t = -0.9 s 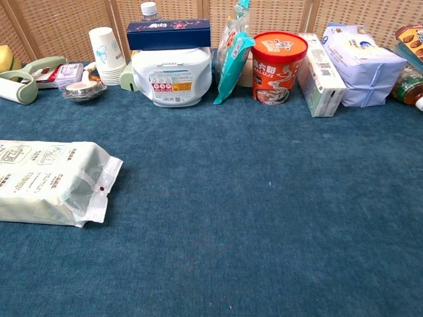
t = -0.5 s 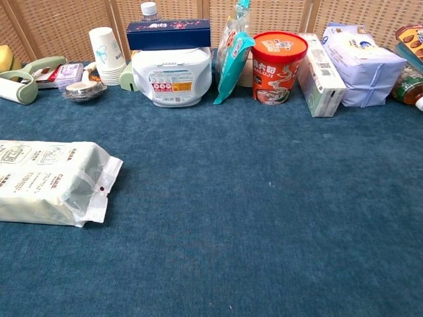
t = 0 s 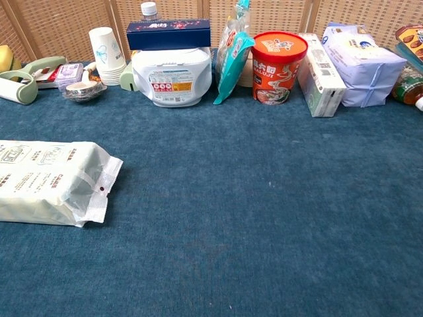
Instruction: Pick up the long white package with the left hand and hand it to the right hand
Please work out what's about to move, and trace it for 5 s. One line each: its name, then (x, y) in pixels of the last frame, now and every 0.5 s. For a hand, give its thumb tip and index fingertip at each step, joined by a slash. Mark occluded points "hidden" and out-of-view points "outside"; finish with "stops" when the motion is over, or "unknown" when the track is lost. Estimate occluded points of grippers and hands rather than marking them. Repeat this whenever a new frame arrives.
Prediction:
long white package: (43, 182) (43, 182) (43, 182) (48, 165) (116, 136) (206, 131) (263, 135) (291, 135) (297, 137) (302, 140) (305, 140)
left robot hand: outside outside outside outside (33, 165)/(61, 98) (102, 152)/(131, 90) (156, 148)/(182, 89) (186, 145)/(208, 89) (194, 146)/(216, 90) (201, 151)/(222, 94) (205, 153)/(226, 94)
right robot hand: outside outside outside outside outside outside (422, 175)/(403, 86) (422, 183)/(404, 85) (422, 188)/(402, 90) (422, 191)/(399, 96) (420, 190)/(395, 98)

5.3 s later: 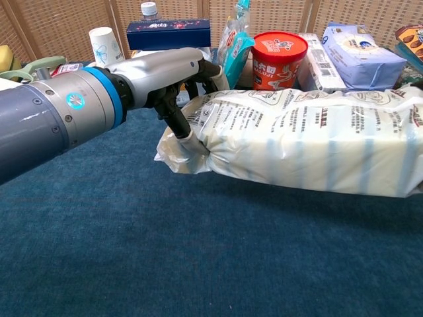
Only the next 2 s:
long white package: (306, 139) (304, 133) (305, 126) (315, 133) (307, 113)
left robot hand: (208, 154)/(229, 94) (200, 157)/(225, 91) (169, 132)/(202, 49) (82, 93)/(115, 8) (0, 86)/(13, 9)
right robot hand: (418, 188)/(393, 98) (417, 179)/(391, 86) (420, 169)/(394, 78) (422, 160)/(397, 72) (422, 141)/(400, 53)

